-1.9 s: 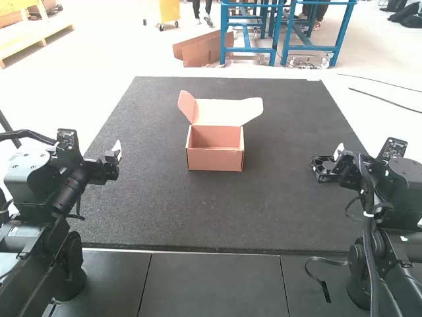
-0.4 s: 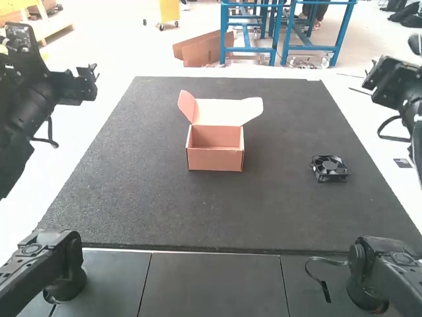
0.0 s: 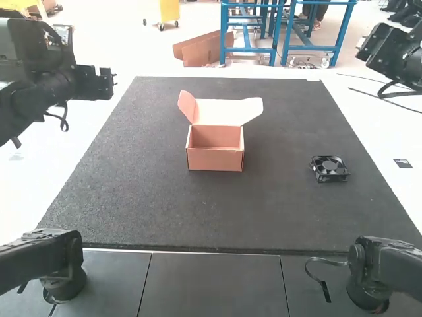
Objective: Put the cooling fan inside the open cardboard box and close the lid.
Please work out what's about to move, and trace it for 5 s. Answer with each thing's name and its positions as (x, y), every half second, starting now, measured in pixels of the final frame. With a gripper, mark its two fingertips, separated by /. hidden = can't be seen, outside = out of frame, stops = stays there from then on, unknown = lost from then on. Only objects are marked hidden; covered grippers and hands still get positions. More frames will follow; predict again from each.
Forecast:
robot's left gripper: (76, 76)/(114, 76) (127, 94)/(160, 98) (138, 108)/(169, 112) (140, 101)/(172, 105) (140, 101)/(171, 105) (141, 103)/(172, 107) (141, 97)/(172, 101) stops
robot's right gripper: (362, 47)/(399, 62) (334, 110)/(368, 114) (347, 147)/(379, 148) (343, 154)/(373, 153) (341, 154)/(369, 155) (341, 160)/(369, 163) (346, 164)/(375, 167) (345, 162)/(374, 165) (344, 168)/(373, 172) (348, 172)/(359, 173) (348, 170)/(348, 170)

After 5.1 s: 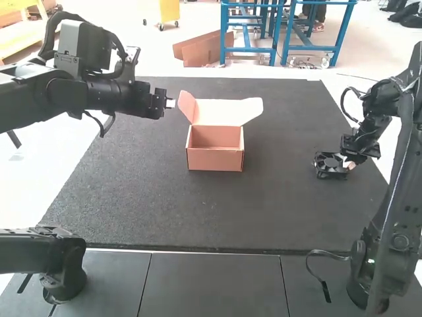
black cooling fan: (331, 165) (327, 130) (300, 117) (251, 114) (234, 126) (218, 119) (215, 126) (217, 136) (218, 146) stops
robot's left gripper: (141, 99)/(172, 103) (141, 110)/(172, 115) (140, 114)/(171, 118) (140, 114)/(171, 118) (139, 128)/(169, 134) (147, 120)/(177, 128) (148, 120)/(177, 128) (146, 119)/(176, 127) (146, 115)/(177, 122) (131, 106)/(164, 109) (117, 109)/(150, 109)
robot's right gripper: (346, 167)/(346, 167) (348, 133)/(348, 133) (322, 120)/(322, 120) (263, 118)/(263, 118) (251, 130)/(251, 130) (231, 122)/(231, 122) (230, 128)/(230, 128) (231, 138)/(231, 138) (223, 135)/(234, 137) (215, 118)/(233, 124) (226, 87)/(251, 89)

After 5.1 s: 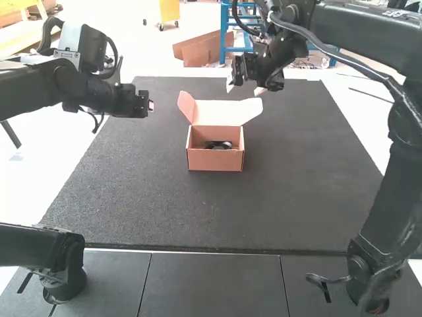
robot's left gripper: (117, 109)/(150, 108) (124, 110)/(156, 108) (130, 109)/(160, 106) (132, 106)/(161, 103) (137, 104)/(164, 100) (140, 102)/(167, 99) (145, 97)/(171, 94) (146, 99)/(172, 95) (148, 99)/(174, 95) (153, 101)/(179, 97) (156, 103)/(181, 99)
robot's right gripper: (230, 90)/(255, 91) (246, 87)/(272, 87) (254, 100)/(278, 100) (251, 93)/(275, 95) (253, 91)/(275, 94) (249, 93)/(270, 96) (249, 98)/(269, 103) (249, 99)/(269, 103) (248, 99)/(265, 103) (251, 100)/(258, 102) (253, 101)/(253, 101)

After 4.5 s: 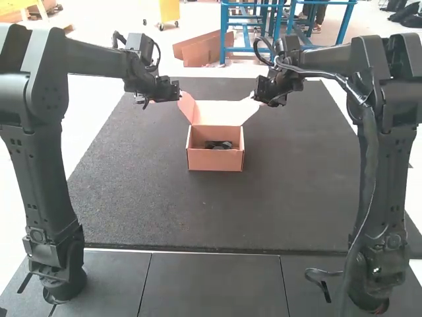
robot's left gripper: (153, 101)/(179, 97) (156, 103)/(181, 99) (155, 95)/(180, 90) (146, 103)/(172, 99) (152, 107)/(178, 103) (156, 108)/(181, 104) (162, 98)/(189, 94) (165, 112)/(192, 109) (163, 112)/(190, 109) (162, 115)/(189, 112) (161, 120)/(188, 117)
robot's right gripper: (251, 100)/(258, 102) (253, 101)/(253, 101) (252, 101)/(252, 101) (252, 101)/(252, 101) (251, 102)/(251, 102) (246, 103)/(246, 103) (247, 107)/(247, 107) (247, 111)/(247, 111) (247, 116)/(247, 116) (246, 120)/(246, 120) (241, 125)/(241, 125)

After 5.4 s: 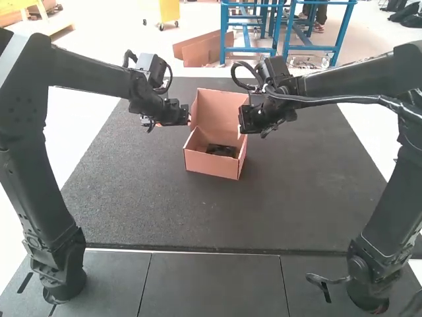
cardboard box with hinged lid: (217, 133) (217, 134) (216, 136) (215, 137) (214, 138) (214, 140) (214, 140) (214, 140) (214, 140) (215, 142) (215, 148)
robot's left gripper: (161, 124)/(188, 122) (160, 126)/(187, 123) (161, 129)/(188, 126) (160, 133)/(187, 130) (160, 135)/(186, 132) (159, 137)/(185, 134) (148, 124)/(176, 121) (146, 92)/(174, 88) (176, 84)/(203, 81) (185, 102)/(212, 104) (185, 113)/(211, 118)
robot's right gripper: (240, 129)/(240, 129) (241, 132)/(241, 132) (239, 135)/(239, 135) (238, 143)/(238, 143) (238, 147)/(238, 147) (239, 148)/(239, 148) (229, 150)/(249, 139) (229, 139)/(254, 130) (244, 113)/(271, 106) (247, 105)/(274, 99) (249, 100)/(276, 97)

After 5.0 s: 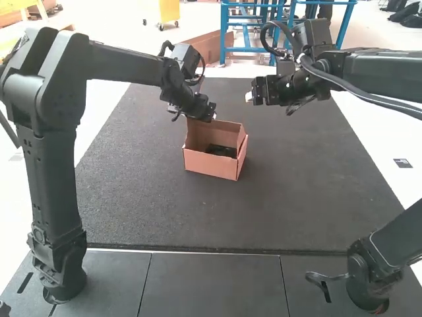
robot's left gripper: (185, 113)/(211, 118) (191, 123)/(217, 130) (191, 134)/(216, 141) (194, 125)/(219, 132) (187, 89)/(216, 92) (149, 87)/(180, 88) (126, 97)/(158, 96) (105, 108)/(138, 105) (101, 117)/(134, 116) (100, 130)/(134, 132) (98, 122)/(133, 126)
robot's right gripper: (249, 100)/(276, 97) (248, 97)/(274, 94) (248, 105)/(274, 102) (248, 97)/(275, 95) (257, 92)/(286, 92) (286, 88)/(317, 88) (301, 95)/(334, 96) (308, 106)/(342, 108) (315, 116)/(350, 117) (323, 116)/(360, 118) (321, 127)/(357, 128)

